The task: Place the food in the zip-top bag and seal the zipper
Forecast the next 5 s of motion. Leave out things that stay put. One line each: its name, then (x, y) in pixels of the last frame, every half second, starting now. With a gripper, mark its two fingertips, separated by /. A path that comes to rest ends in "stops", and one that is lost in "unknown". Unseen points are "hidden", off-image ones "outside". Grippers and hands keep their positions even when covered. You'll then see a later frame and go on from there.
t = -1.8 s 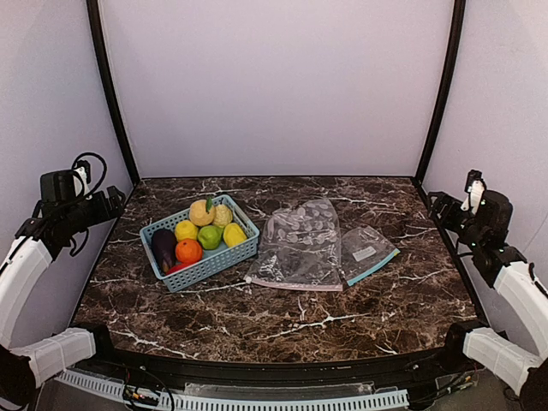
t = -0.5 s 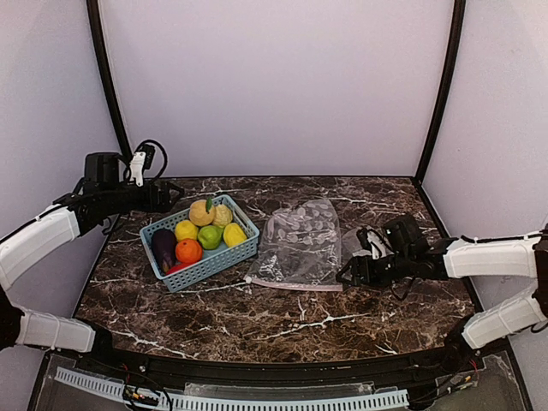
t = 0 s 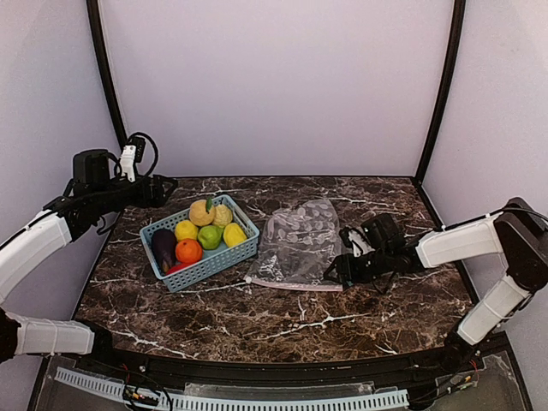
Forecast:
large clear zip-top bag with pink zipper: (300, 247) (300, 247) (301, 242) (307, 232) (303, 219) (294, 211) (289, 209) (289, 213) (277, 230) (267, 256) (271, 272)
left gripper: (178, 182)/(176, 187) (180, 183)/(176, 187) (185, 188)/(182, 192) (200, 203)/(196, 208) (210, 224)/(206, 229) (214, 221)/(214, 232) (216, 195)/(228, 215) (220, 193)/(232, 206) (227, 206)/(230, 210) (231, 223)/(231, 227) (234, 236)/(233, 240)
right gripper: (325, 277)/(329, 271) (325, 277)/(328, 272) (324, 267)/(325, 263) (318, 232)/(319, 229) (324, 198)/(324, 195) (331, 182)/(332, 178) (334, 175)/(335, 172) (335, 178)/(336, 174) (342, 177)/(343, 172) (329, 186)/(330, 179) (275, 214)/(278, 208)

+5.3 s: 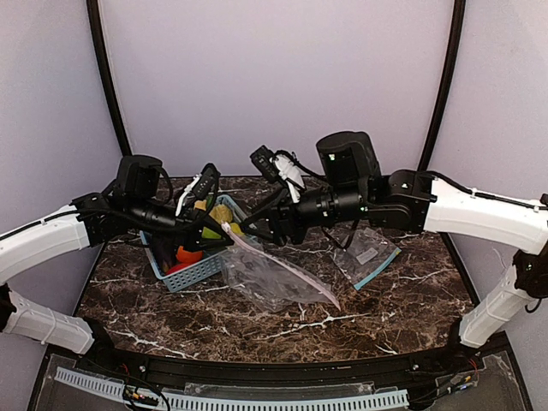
large clear zip-top bag with pink zipper: (271, 275) (271, 275) (271, 275) (271, 275) (270, 274) (265, 271) (261, 269) (259, 269) (259, 269) (258, 267) (253, 264)
left gripper: (233, 240)/(233, 243) (233, 240)/(233, 243) (234, 239)/(233, 242) (234, 239)/(233, 242) (234, 237)/(233, 240) (235, 231)/(235, 235) (235, 227)/(235, 230) (235, 228)/(235, 231) (235, 226)/(235, 230) (234, 222)/(234, 226) (228, 215)/(228, 218)
right gripper: (241, 228)/(244, 222) (221, 221)/(224, 216) (221, 227)/(223, 223) (219, 226)/(222, 222) (222, 225)/(223, 222) (225, 221)/(227, 217) (229, 217)/(230, 214) (232, 222)/(232, 219) (237, 224)/(237, 221) (239, 224)/(240, 221) (242, 224)/(243, 221)

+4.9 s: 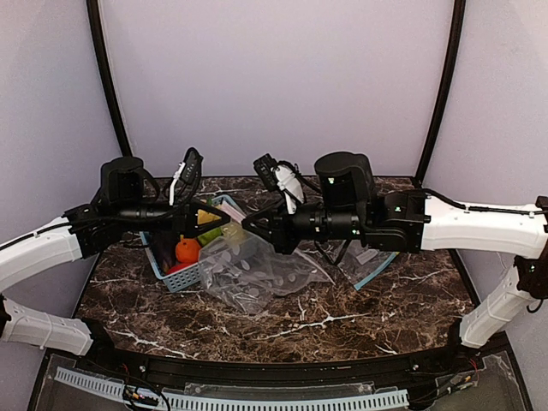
large clear zip-top bag with pink zipper: (255, 265) (246, 261) (243, 261) (239, 259) (232, 261) (220, 264) (212, 265) (207, 264) (204, 261) (212, 273) (214, 277)
left gripper: (230, 218)/(230, 221) (220, 207)/(220, 210) (215, 206)/(215, 209) (210, 203)/(210, 206) (204, 201)/(204, 203) (197, 200)/(197, 202) (189, 200)/(189, 203) (184, 199)/(184, 202) (182, 201)/(181, 204) (192, 212)/(192, 216) (195, 216)/(195, 220)
right gripper: (241, 224)/(242, 221) (243, 224)/(244, 221) (246, 229)/(247, 225) (249, 231)/(249, 228) (251, 235)/(252, 232) (254, 240)/(255, 237) (256, 244)/(257, 241) (258, 246)/(259, 243) (258, 258)/(260, 252) (246, 235)/(248, 228) (237, 240)/(240, 234)

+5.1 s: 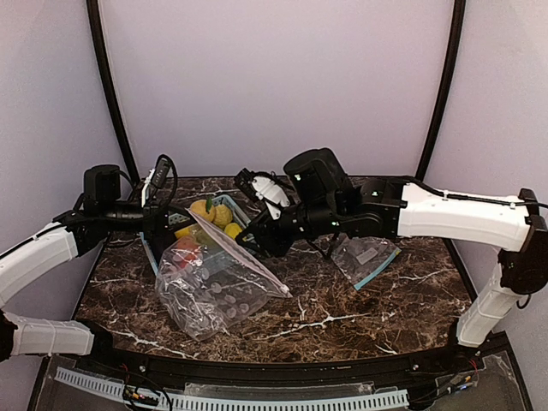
large clear zip-top bag with pink zipper: (214, 277) (215, 277) (231, 265) (265, 243) (285, 239) (306, 235) (300, 232) (299, 232) stops
small clear zip-top bag with blue zipper: (366, 257) (366, 257) (366, 257) (365, 257) (363, 259) (361, 260) (350, 261) stops
left gripper: (195, 217)/(195, 221) (197, 216)/(197, 220) (197, 211)/(196, 216) (199, 206)/(197, 211) (209, 211)/(207, 216) (220, 216)/(217, 221) (251, 221)/(249, 226) (257, 219)/(256, 225) (260, 221)/(261, 228) (255, 228)/(255, 232) (247, 236)/(246, 239)
right gripper: (236, 241)/(239, 235) (235, 247)/(237, 241) (254, 231)/(256, 228) (282, 215)/(284, 212) (279, 224)/(280, 221) (275, 233)/(276, 230) (264, 230)/(265, 227) (263, 231)/(264, 228) (263, 232)/(264, 229) (275, 226)/(276, 222) (283, 221)/(284, 218)

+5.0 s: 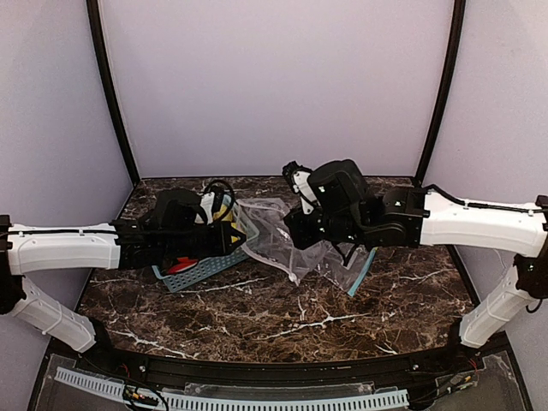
left gripper: (247, 236)/(246, 240) (254, 230)/(254, 234) (253, 229)/(253, 232) (234, 236)/(233, 240) (265, 230)/(264, 236) (261, 236)/(260, 241) (256, 241)/(256, 246) (253, 242)/(253, 247) (240, 229)/(240, 235) (209, 210)/(208, 216) (205, 201)/(204, 209)
right gripper: (283, 221)/(285, 218) (274, 230)/(275, 227) (271, 231)/(273, 228) (286, 221)/(287, 218) (278, 218)/(280, 214) (279, 218)/(281, 215) (280, 219)/(281, 216) (279, 217)/(281, 213) (275, 211)/(277, 207) (269, 211)/(270, 208) (267, 211)/(269, 208)

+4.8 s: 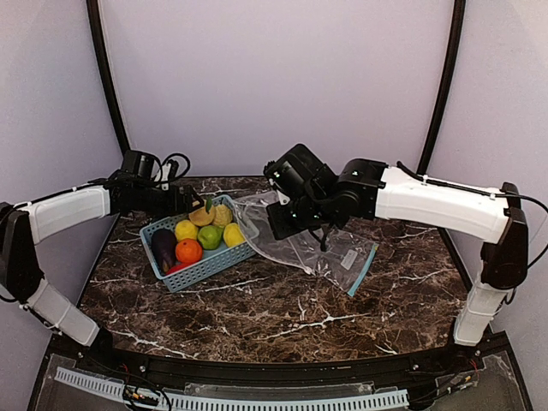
large clear zip-top bag with pink zipper: (294, 233) (293, 232) (292, 231) (292, 231) (291, 231) (290, 230) (293, 226) (281, 225) (284, 230) stops
small clear zip-top bag with blue zipper: (348, 261) (348, 261) (348, 261) (348, 261) (348, 261) (348, 261) (348, 261) (349, 261) (354, 263) (357, 263) (359, 263)
yellow-orange fruit with green leaf: (202, 212) (202, 213) (202, 213) (202, 212) (203, 201) (214, 198) (253, 203) (251, 204) (254, 218) (285, 237) (317, 256)
left gripper: (204, 199)/(202, 207) (208, 203)/(206, 210) (211, 205)/(209, 213) (211, 204)/(209, 212) (210, 196)/(210, 202) (217, 197)/(220, 204) (259, 202)/(260, 210) (259, 203)/(260, 211) (264, 217)/(265, 223) (265, 214)/(265, 221) (265, 212)/(266, 219)

